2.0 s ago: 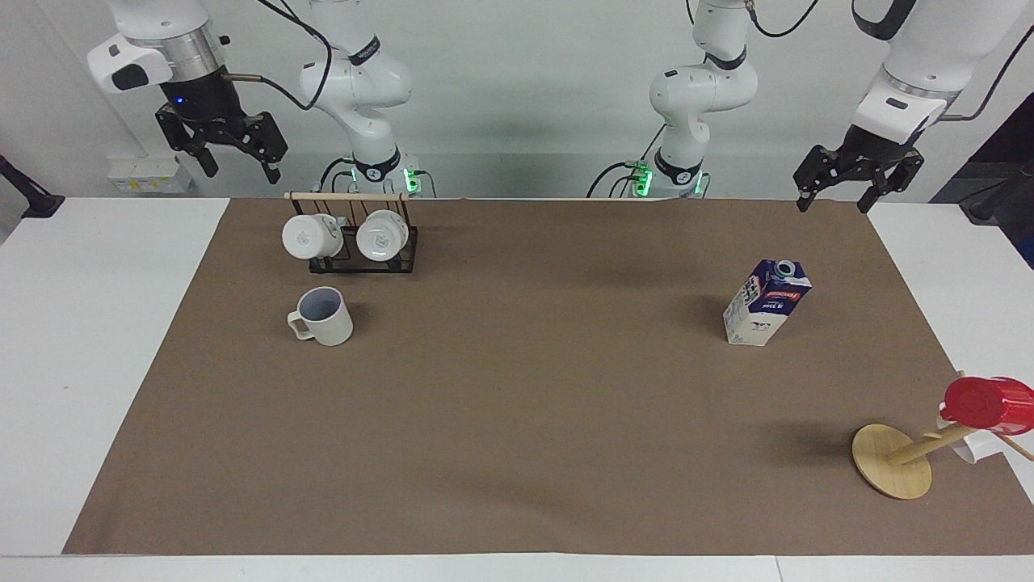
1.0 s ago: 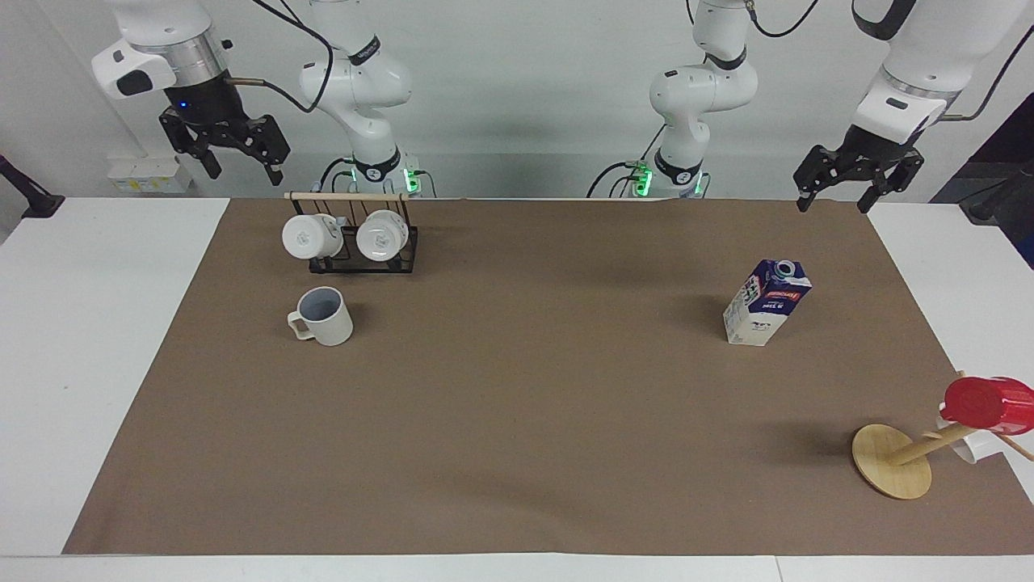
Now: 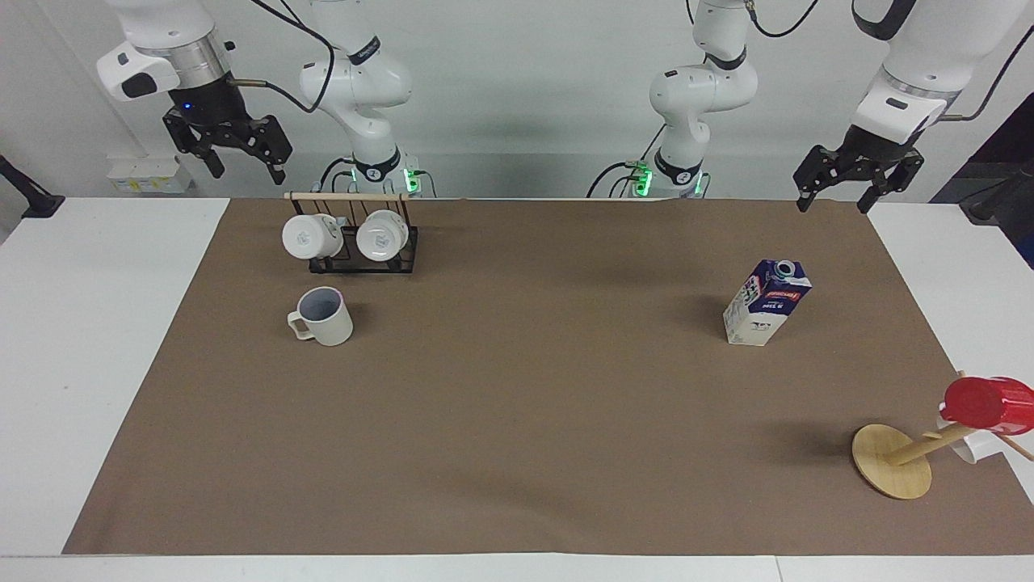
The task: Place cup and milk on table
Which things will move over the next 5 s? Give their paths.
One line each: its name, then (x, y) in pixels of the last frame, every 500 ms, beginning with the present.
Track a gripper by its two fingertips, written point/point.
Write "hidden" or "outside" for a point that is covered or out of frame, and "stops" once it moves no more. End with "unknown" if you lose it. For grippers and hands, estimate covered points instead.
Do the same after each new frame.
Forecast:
robot's right gripper: (221, 174)/(278, 181) (223, 175)/(280, 182) (222, 175)/(279, 182) (229, 201)/(284, 208) (244, 245)/(294, 252) (272, 283)/(318, 291) (283, 300)/(325, 308) (290, 308)/(330, 316) (295, 311)/(322, 317) (309, 315)/(311, 315) (309, 315)/(311, 316)

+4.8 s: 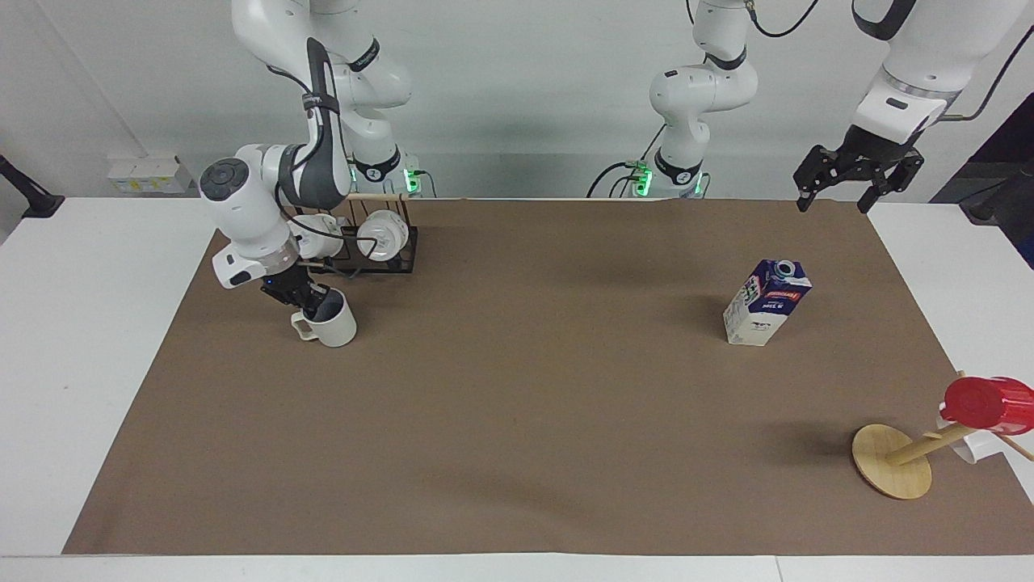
white mug: (326, 318) (323, 318) (322, 310) (348, 304) (433, 313) (479, 320) (514, 327) (520, 331) stops
robot's left gripper: (806, 207)/(862, 208) (806, 207)/(862, 208) (806, 207)/(862, 207) (806, 207)/(862, 207) (806, 207)/(862, 207) (806, 207)/(862, 207) (806, 207)/(862, 207) (806, 207)/(862, 207) (806, 207)/(862, 207) (804, 207)/(860, 208) (791, 227)/(846, 229)
robot's right gripper: (309, 315)/(311, 315) (305, 314)/(307, 314) (292, 307)/(294, 307) (328, 299)/(330, 299) (411, 309)/(413, 310) (449, 315)/(451, 315) (493, 321)/(495, 321) (502, 327)/(504, 327) (506, 328)/(508, 328) (505, 325)/(516, 327) (479, 306)/(522, 314)

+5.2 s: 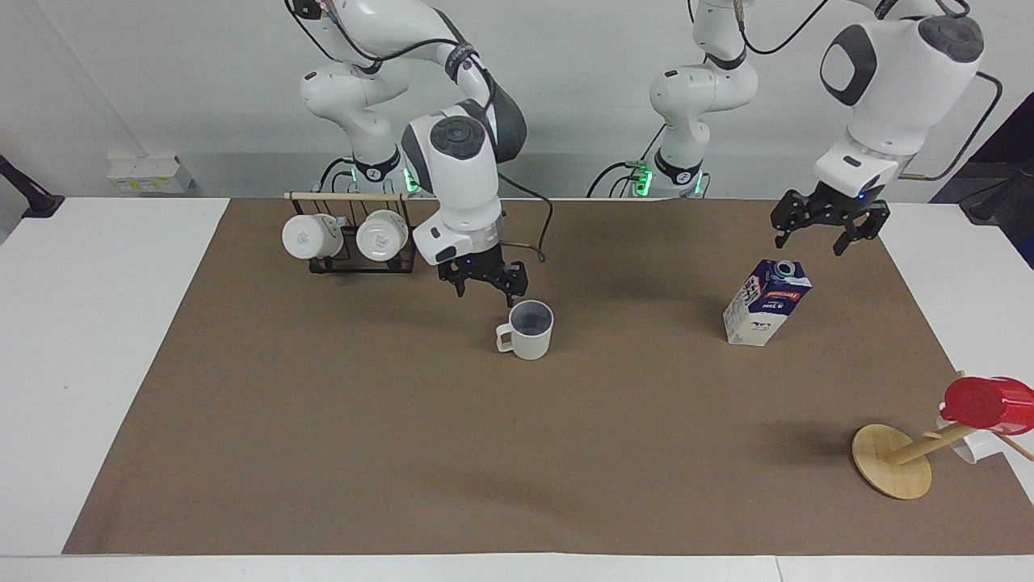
blue and white milk carton: (766, 302) (766, 302) (767, 302) (775, 304) (756, 310) (654, 304) (607, 307) stops
robot's left gripper: (782, 247)/(836, 253) (773, 277)/(824, 284) (770, 282)/(817, 289) (780, 287)/(805, 290) (751, 291)/(774, 292) (649, 280)/(672, 280) (602, 290)/(624, 290) (602, 295)/(626, 295) (597, 293)/(631, 294) (611, 271)/(661, 271) (717, 256)/(772, 258)
robot's right gripper: (462, 294)/(507, 304) (401, 269)/(449, 278) (322, 252)/(373, 258) (265, 241)/(316, 247) (234, 204)/(288, 210) (235, 194)/(290, 200) stops

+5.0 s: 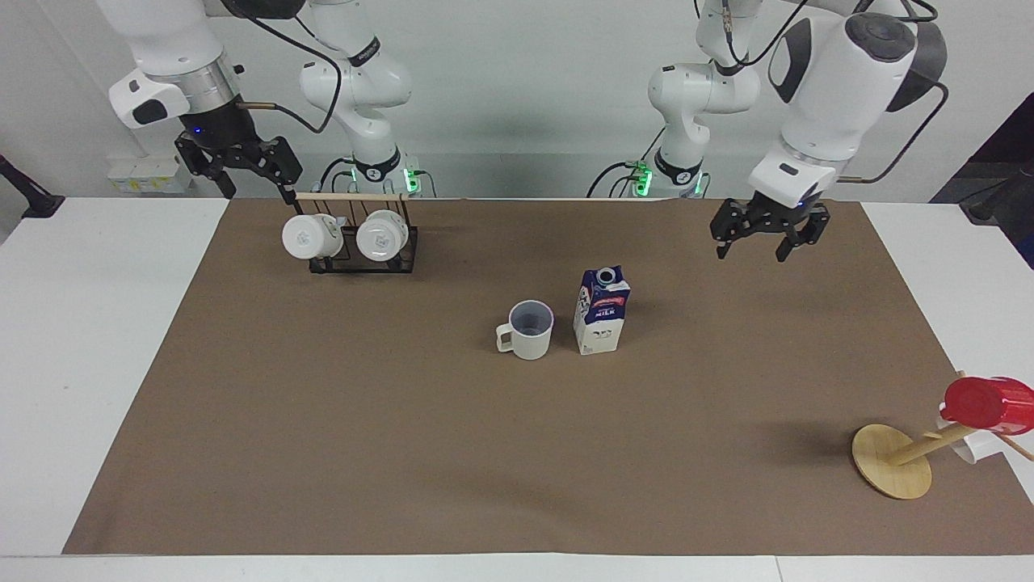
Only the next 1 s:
robot's left gripper: (720, 256)/(775, 258) (773, 246)/(829, 247) (781, 230)/(838, 232)

